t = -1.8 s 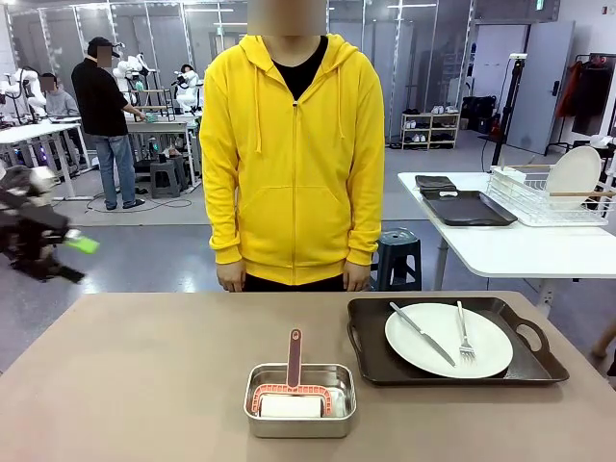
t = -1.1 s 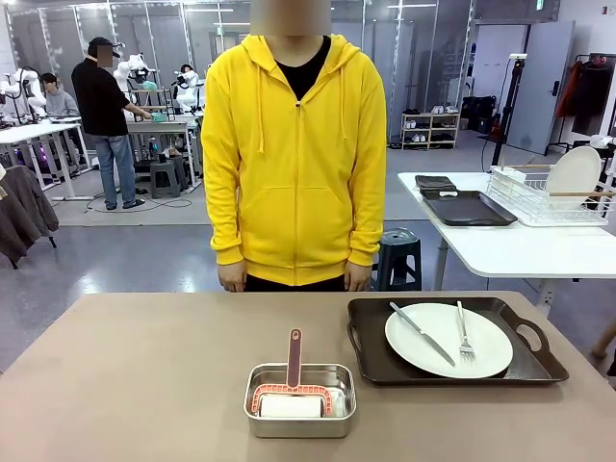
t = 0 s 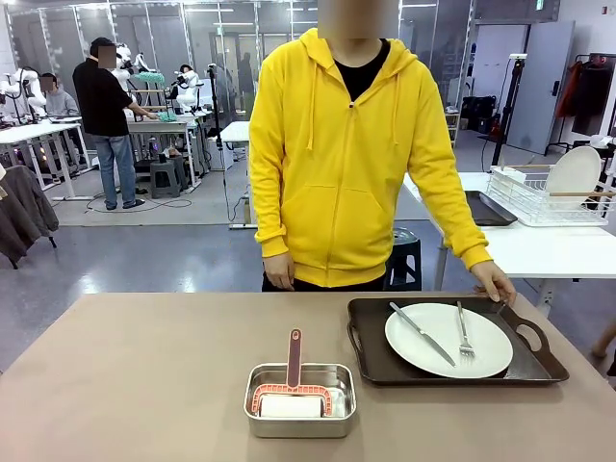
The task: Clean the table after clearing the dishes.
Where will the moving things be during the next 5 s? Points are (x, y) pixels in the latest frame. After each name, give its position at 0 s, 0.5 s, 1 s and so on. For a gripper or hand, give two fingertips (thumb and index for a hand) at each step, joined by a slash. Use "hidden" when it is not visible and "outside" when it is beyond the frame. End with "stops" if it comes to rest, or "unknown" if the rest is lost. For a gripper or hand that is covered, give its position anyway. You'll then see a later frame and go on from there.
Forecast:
dark brown tray with handles: (454, 342) (434, 331) (412, 306) (445, 250) (461, 213) (465, 202) stops
white round plate: (449, 340) (434, 328) (415, 299) (445, 244) (460, 208) (464, 198) stops
silver table knife: (423, 334) (413, 326) (399, 302) (432, 248) (455, 211) (461, 201) (460, 204) hidden hidden hidden hidden
silver fork: (465, 334) (448, 319) (419, 289) (443, 238) (456, 203) (459, 194) (460, 199) hidden hidden hidden (460, 200)
hand on the left: (293, 282)/(292, 291) (316, 286)/(315, 296) (327, 298)/(333, 314) (395, 263)/(391, 271) (443, 226)/(436, 232) (454, 215)/(448, 222) (445, 219)/(441, 227) outside outside outside outside
hand on the right: (497, 299)/(509, 304) (462, 287)/(475, 292) (407, 262)/(420, 265) (410, 222)/(409, 227) (420, 190)/(421, 195) (423, 181)/(425, 186) (422, 183)/(421, 190) outside outside outside outside
robot's right gripper: outside outside outside outside outside (562, 276)/(551, 241) (480, 285)/(467, 265) (424, 291)/(412, 281) (420, 290)/(408, 280) (407, 288)/(399, 285) (352, 309)/(349, 318)

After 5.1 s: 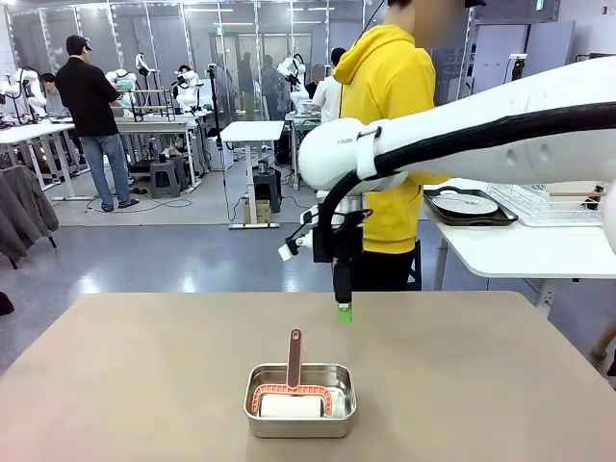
silver fork: (460, 200) (460, 200) (460, 200) (460, 200) (460, 200) (460, 200) hidden hidden hidden (457, 156) (460, 160)
robot's right gripper: (347, 310)/(344, 321) (339, 307)/(337, 324) (339, 308)/(336, 325) (335, 310)/(334, 328) (332, 314)/(331, 330) (327, 312)/(325, 327) (323, 315)/(322, 329) (314, 332)/(317, 340) (308, 342)/(311, 343) (302, 346)/(302, 343) (302, 351)/(303, 345)

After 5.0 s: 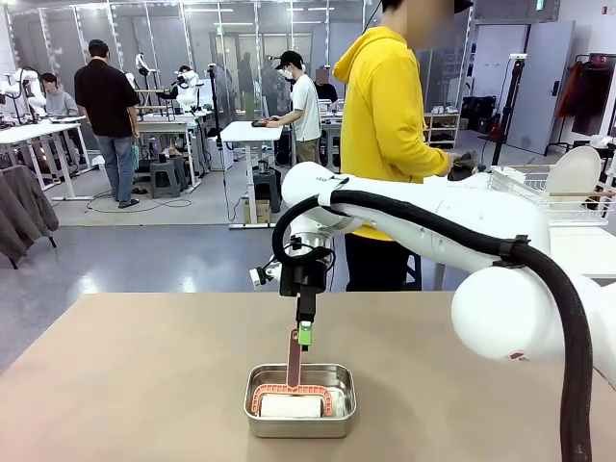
pink lint roller: (292, 387) (292, 387) (292, 388) (291, 390) (289, 386) (288, 379) (286, 355) (296, 296) (326, 218) (353, 214) (395, 266)
white round plate: hidden (464, 202) (464, 202) (464, 202) (464, 202) hidden hidden (464, 202) (450, 192) (466, 181) (475, 182)
silver fork: (460, 160) (457, 156) (449, 146) (455, 134) (503, 125) (504, 166) hidden hidden (503, 172) stops
dark gray dishcloth: (463, 167) (455, 163) (451, 162) (435, 140) (429, 162) (423, 168) hidden hidden (438, 194) (453, 170) (461, 173)
hand on the left: (460, 155)/(456, 164) (456, 153)/(455, 161) (445, 154)/(443, 162) (451, 142)/(453, 147) (505, 127)/(508, 133) (513, 157)/(516, 163) outside (469, 204)/(469, 214) (470, 190)/(468, 199) (474, 173)/(470, 182) (484, 174)/(478, 185)
robot's right gripper: (302, 351)/(303, 345) (298, 350)/(298, 345) (294, 352)/(294, 350) (290, 351)/(290, 350) (289, 346)/(289, 345) (289, 336)/(288, 335) (286, 311)/(283, 309) (304, 248)/(297, 247) (343, 173)/(334, 170) (366, 170)/(356, 168) (403, 219)/(391, 217)

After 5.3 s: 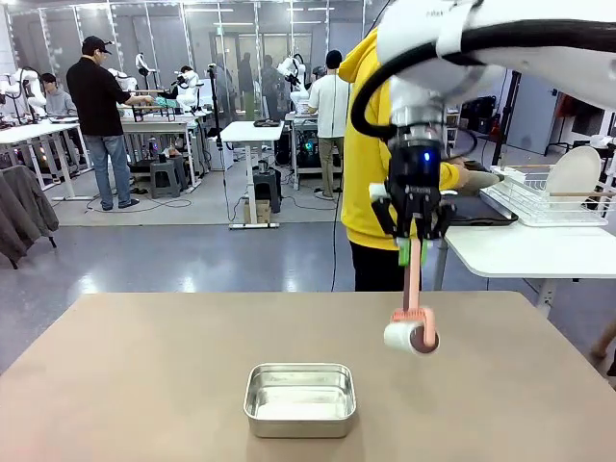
pink lint roller: (412, 312) (437, 404) (433, 400) (415, 376) (407, 348) (398, 331) (390, 324) (384, 322) (372, 322) (370, 331) (401, 333)
white round plate: (466, 180) hidden hidden hidden hidden hidden (572, 174) (572, 176) (568, 177) stops
dark gray dishcloth: (469, 174) hidden hidden hidden (449, 173) (442, 174) (435, 174) hidden (433, 174) (437, 180) (438, 181)
hand on the left: (469, 172)/(465, 183) outside outside outside outside outside (576, 155)/(583, 154) (580, 166)/(589, 158) outside (446, 226)/(441, 234) (438, 227)/(432, 235)
hand on the right: (461, 162)/(466, 169) outside outside outside outside outside outside outside outside (434, 178)/(441, 184) outside
robot's right gripper: (417, 268)/(405, 267) (449, 348)/(436, 347) (445, 348)/(432, 347) (435, 332)/(422, 329) (433, 310)/(423, 305) (426, 305)/(418, 301) (412, 296)/(405, 291) (412, 296)/(404, 291) (397, 299)/(390, 293) (397, 311)/(390, 306) (414, 313)/(407, 308)

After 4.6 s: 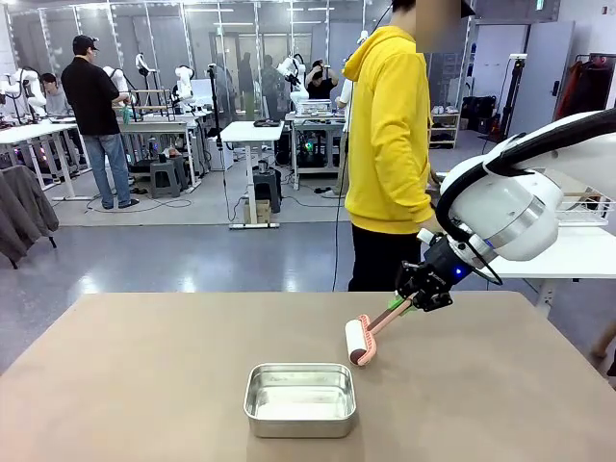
pink lint roller: (370, 333) (409, 333) (449, 334) (488, 334) (530, 334) (542, 327) (541, 308) (540, 293) (543, 292) (541, 289) (511, 276)
hand on the left: (446, 226)/(441, 234) (436, 228)/(430, 235) (426, 229)/(418, 237) (416, 231)/(407, 239) (374, 244)/(367, 251) (292, 262)/(288, 269) (262, 261)/(260, 269) (280, 266)/(279, 274) (286, 279)/(286, 288) (248, 283)/(245, 292) (218, 286)/(214, 295)
hand on the right: (434, 178)/(441, 184) outside outside outside (393, 226)/(397, 231) (369, 238)/(372, 244) (359, 252)/(363, 259) (370, 271)/(374, 279) (384, 284)/(389, 292) (365, 287)/(370, 294) (330, 287)/(335, 294)
robot's right gripper: (398, 312)/(391, 307) (422, 314)/(415, 308) (469, 315)/(462, 309) (521, 313)/(513, 307) (565, 309)/(556, 305) (570, 305)/(561, 301) (577, 263)/(567, 261) (571, 260)/(562, 257) (574, 260)/(564, 257) (573, 260)/(564, 257) (541, 238)/(532, 237)

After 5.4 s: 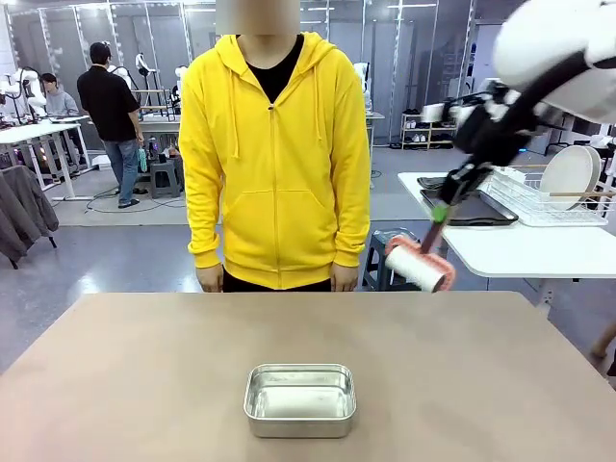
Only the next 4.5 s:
pink lint roller: (423, 255) (354, 294) (309, 324) (303, 341) (297, 361) (300, 372) stops
hand on the left: (221, 287)/(218, 295) (232, 286)/(228, 295) (239, 286)/(235, 295) stops
robot's right gripper: (434, 216)/(429, 218) (330, 264)/(329, 269) (307, 281)/(306, 286) (297, 292)/(295, 297) (295, 317)/(293, 322) (299, 329)/(296, 334) (300, 328)/(298, 333) (299, 328)/(297, 333) (298, 325)/(295, 334) (298, 315)/(292, 330)

